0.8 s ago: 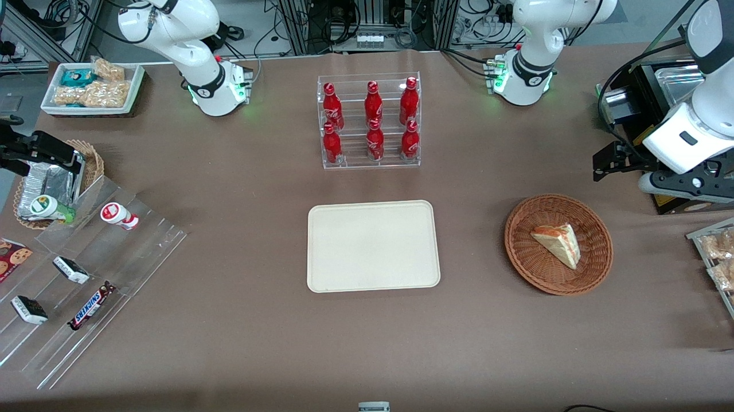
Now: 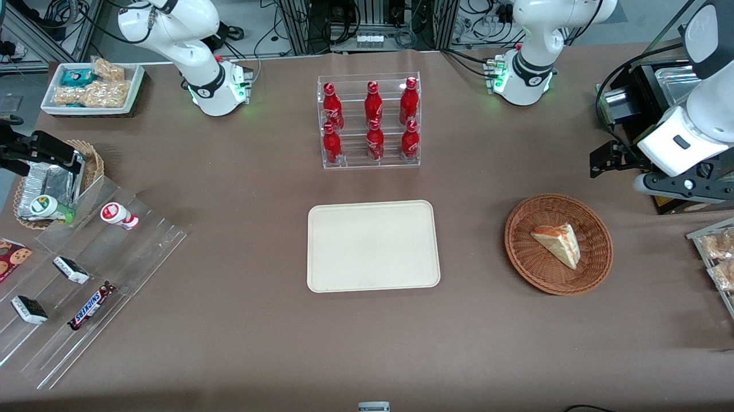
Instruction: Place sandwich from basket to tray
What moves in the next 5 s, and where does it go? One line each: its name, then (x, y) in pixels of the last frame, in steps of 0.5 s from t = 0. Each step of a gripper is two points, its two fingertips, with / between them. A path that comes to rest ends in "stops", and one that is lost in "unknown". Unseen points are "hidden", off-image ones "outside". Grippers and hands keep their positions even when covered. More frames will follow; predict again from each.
triangular wrapped sandwich: (559, 243) (559, 243) (559, 243) (559, 243) (559, 243) (558, 243) (539, 252) (472, 255) (398, 249) (376, 243) (375, 241)
gripper: (593, 174)/(640, 181) (574, 185)/(616, 191) (553, 208)/(589, 212) (558, 225)/(590, 219) (557, 247)/(576, 224) (553, 247)/(561, 230) (545, 249)/(549, 244) (467, 248)/(472, 245) (389, 235)/(394, 233) (373, 229)/(377, 228) (363, 229)/(381, 225)

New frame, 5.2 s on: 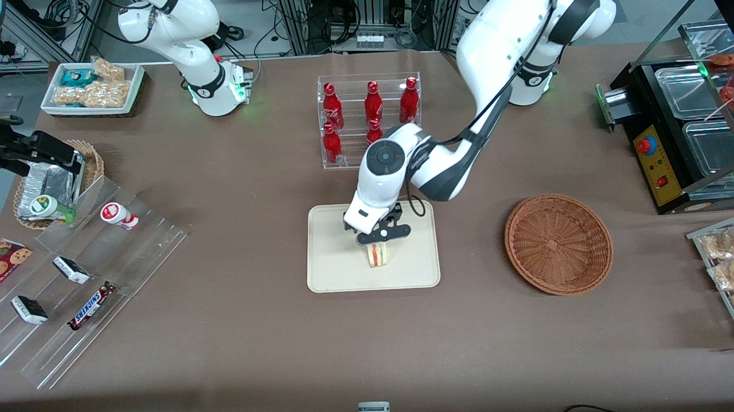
gripper: (356, 230)/(384, 225) (401, 235)/(435, 223) (484, 239)/(520, 230) (557, 217)/(599, 213) (603, 186)/(650, 188) (626, 170)/(675, 172) (620, 153)/(669, 155) (626, 159)/(676, 161) (623, 161)/(674, 164) (616, 171)/(664, 174) (596, 172)/(643, 177)

